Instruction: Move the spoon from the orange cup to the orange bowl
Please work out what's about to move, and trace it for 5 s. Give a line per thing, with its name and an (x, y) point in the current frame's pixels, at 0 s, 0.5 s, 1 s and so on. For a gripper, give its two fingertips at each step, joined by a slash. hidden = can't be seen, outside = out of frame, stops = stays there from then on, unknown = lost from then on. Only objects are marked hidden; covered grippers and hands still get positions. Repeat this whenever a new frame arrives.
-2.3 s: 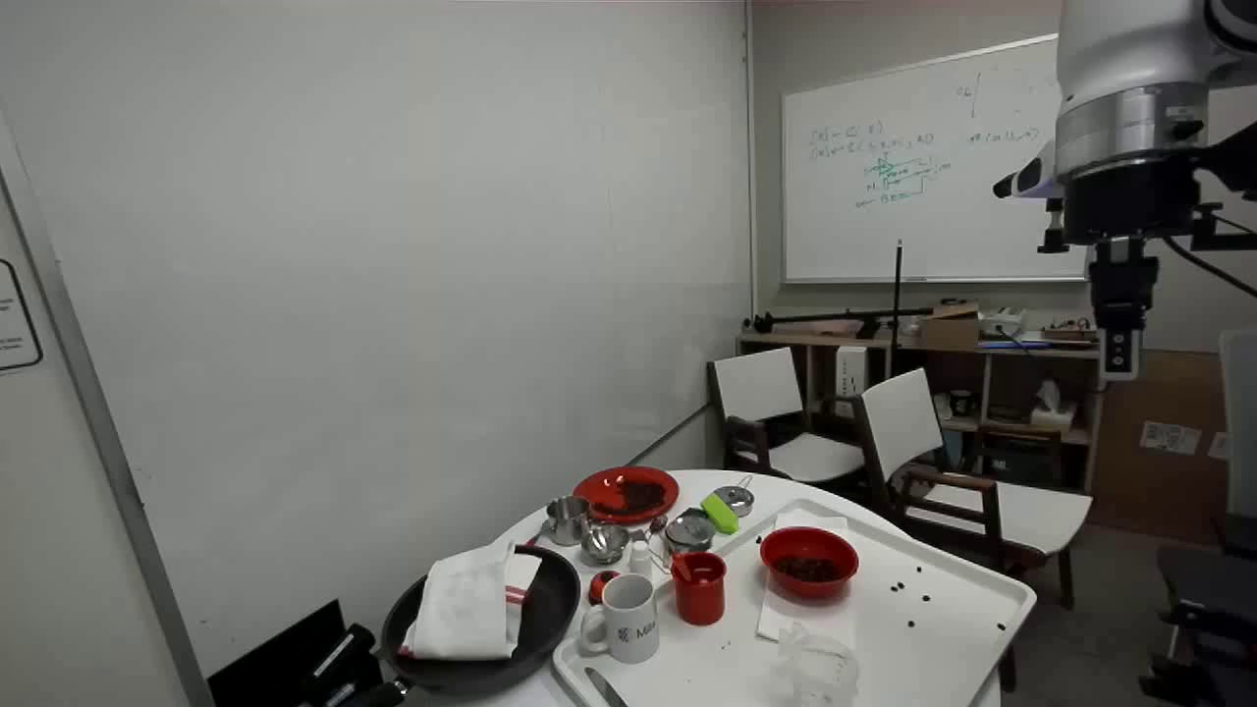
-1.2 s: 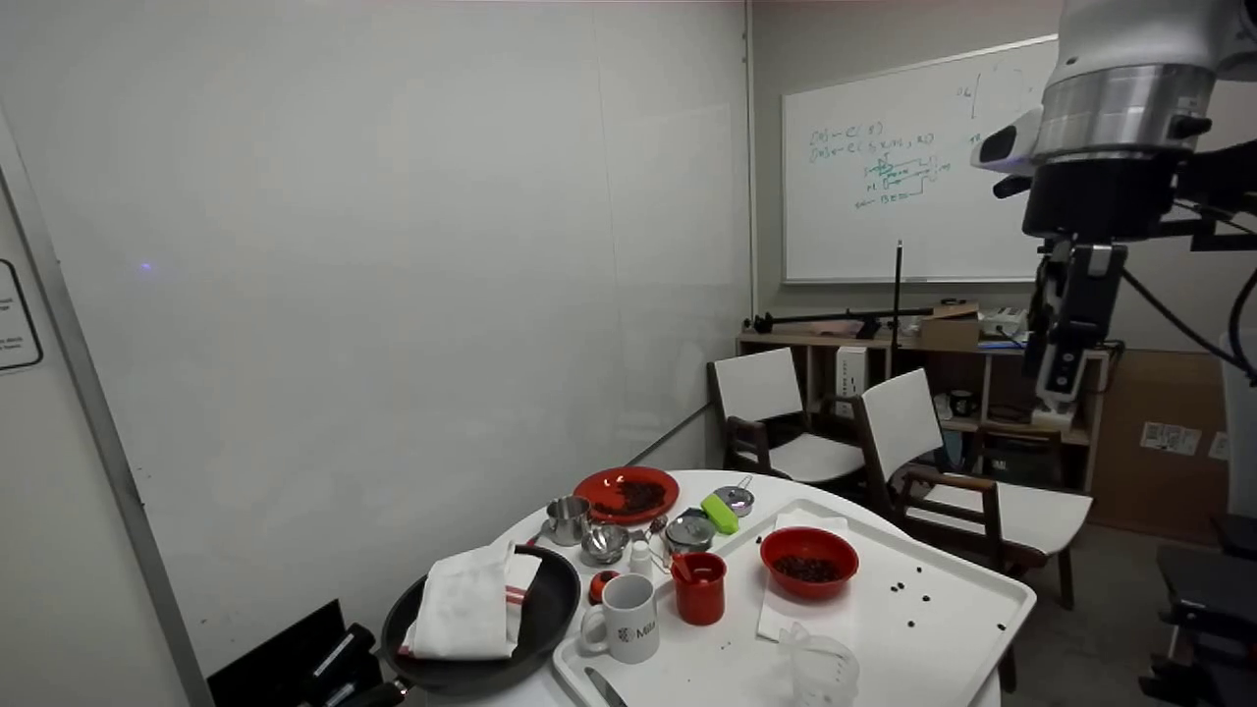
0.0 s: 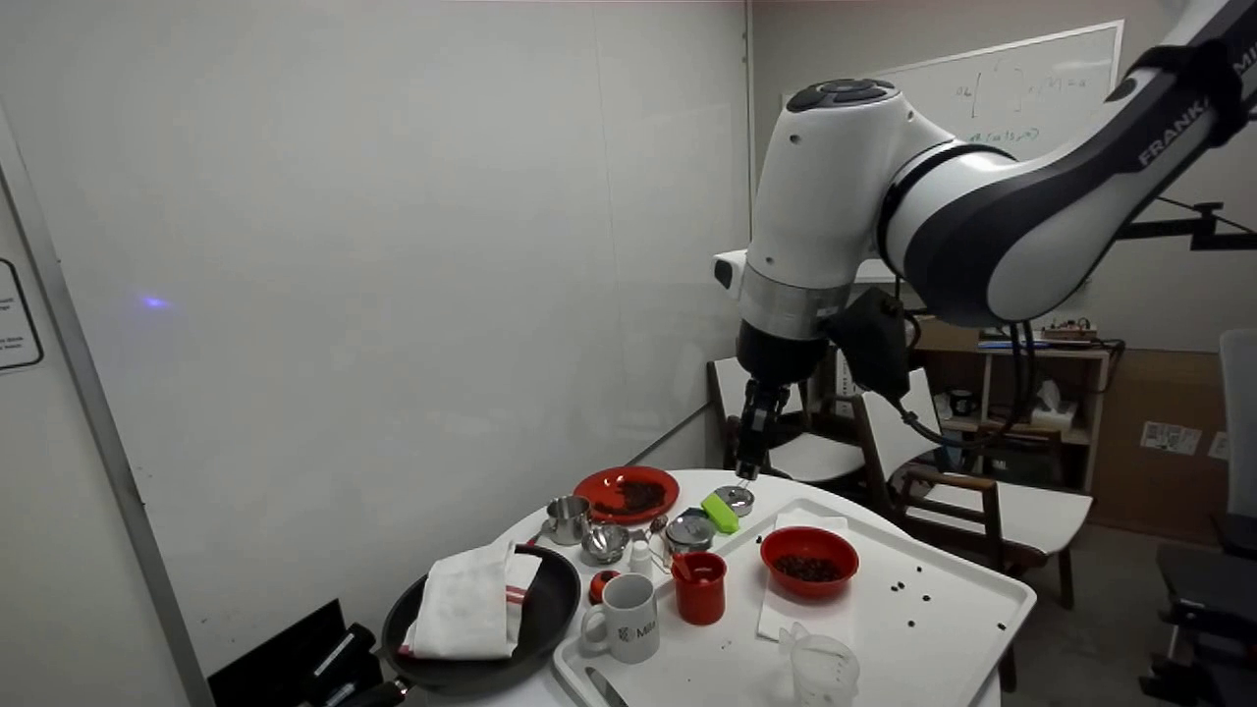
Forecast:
spoon with orange handle: (691, 581) (691, 581) (691, 581) (691, 581) (691, 581) (691, 581) (691, 581) (691, 581) (689, 581) (680, 576) (654, 537)
gripper: (757, 420)/(741, 474) (771, 436)/(747, 484) (752, 462)/(716, 505) (711, 502)/(674, 548) (696, 506)/(660, 550) (697, 523)/(663, 567) (703, 532)/(670, 575) (697, 536)/(667, 574) (684, 552)/(673, 565) (673, 549)/(667, 556) (638, 513)/(631, 519)

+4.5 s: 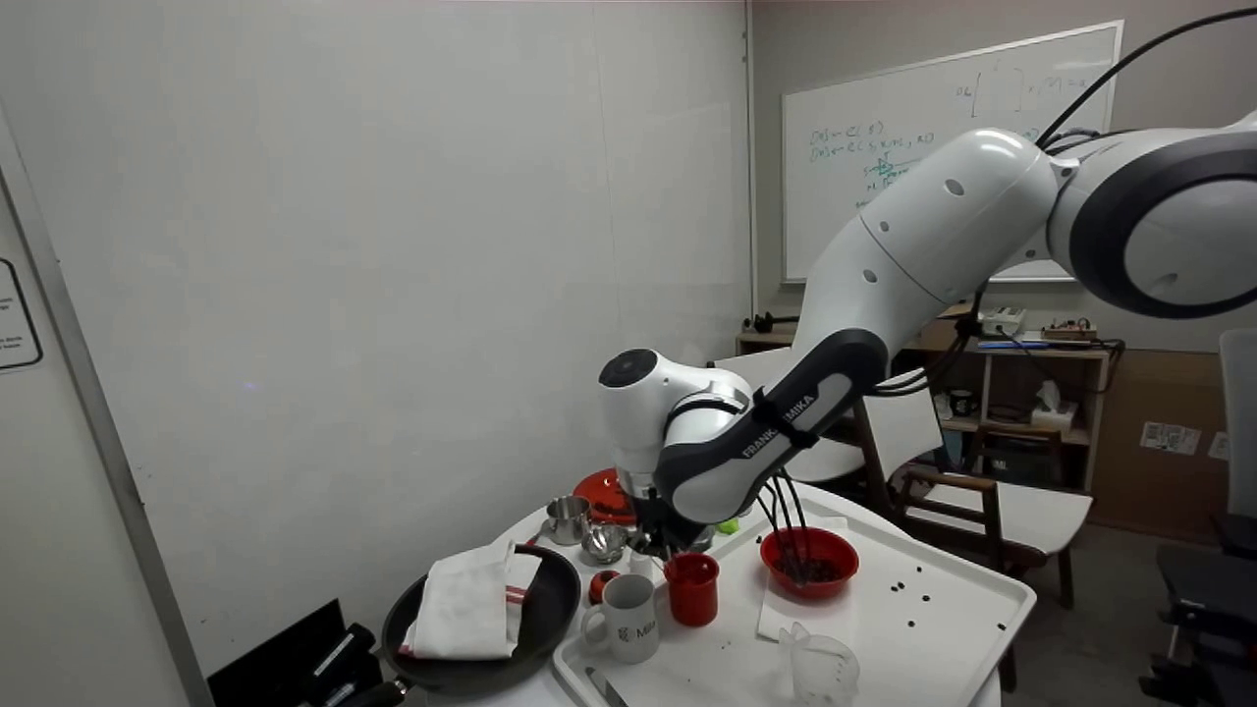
spoon with orange handle: (680, 575) (652, 534) (624, 493) (661, 452) (721, 463) (760, 504) (784, 524) (776, 534) (783, 531) (789, 535) (785, 543)
gripper: (672, 549)/(666, 556) (635, 509)/(629, 515) (621, 464)/(614, 470) (666, 420)/(658, 424) (729, 422)/(720, 426) (759, 474)/(751, 480) (780, 495)/(773, 501) (773, 508)/(767, 514) (782, 503)/(775, 509) (789, 510)/(783, 515) (791, 523)/(784, 528)

